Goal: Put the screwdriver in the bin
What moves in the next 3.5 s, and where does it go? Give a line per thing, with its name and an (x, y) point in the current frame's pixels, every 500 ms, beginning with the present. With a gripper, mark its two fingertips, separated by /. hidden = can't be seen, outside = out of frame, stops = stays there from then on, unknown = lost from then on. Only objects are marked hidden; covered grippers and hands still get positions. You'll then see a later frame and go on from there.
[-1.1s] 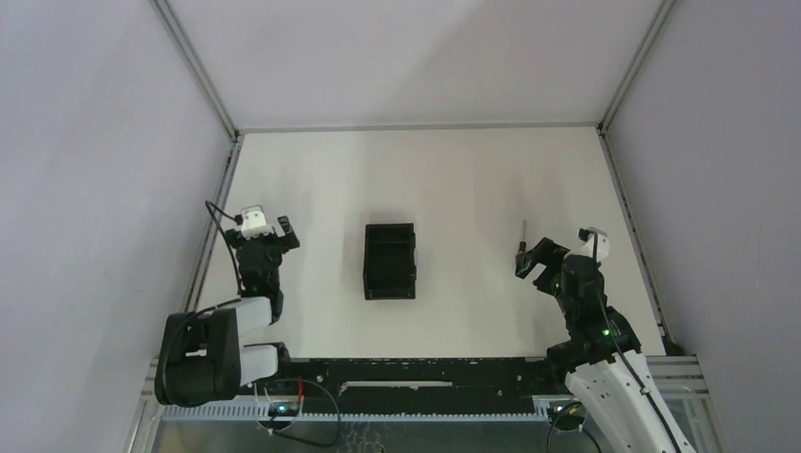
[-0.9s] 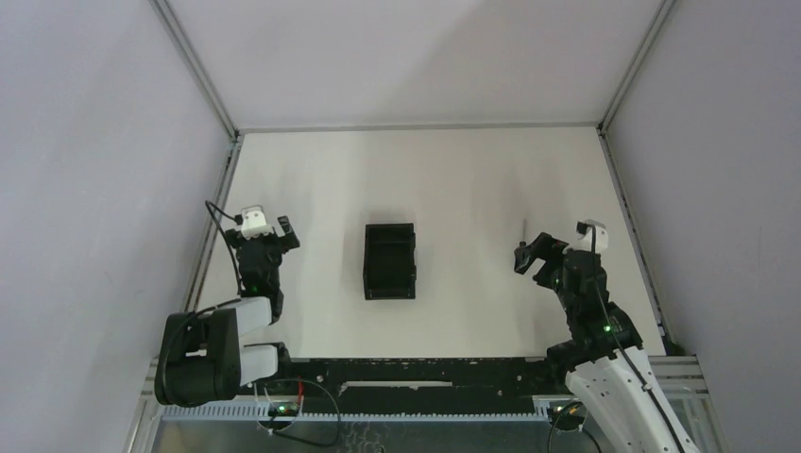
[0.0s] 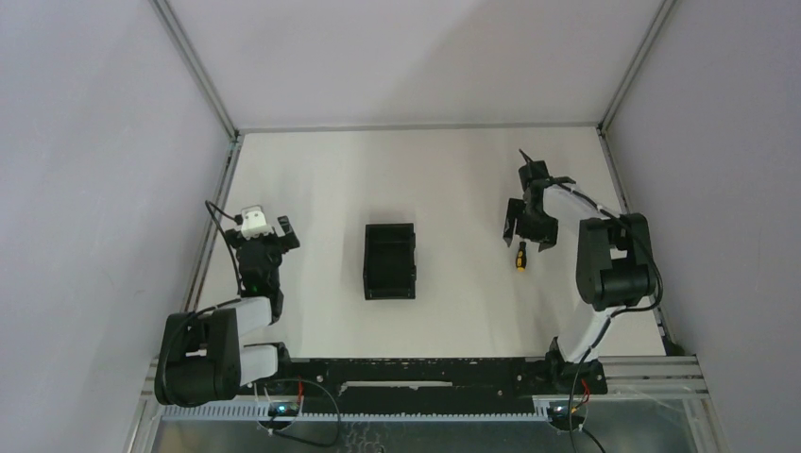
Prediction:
yellow and black screwdriver: (522, 245) (514, 238) (502, 208) (397, 248) (390, 268) stops
right gripper: (508, 245)/(541, 250) (511, 241)/(519, 242) (497, 213)/(506, 215) (393, 250)/(401, 248) (385, 264)/(399, 258) (389, 252)/(420, 240) (470, 245)/(506, 242) (502, 273)/(536, 277)

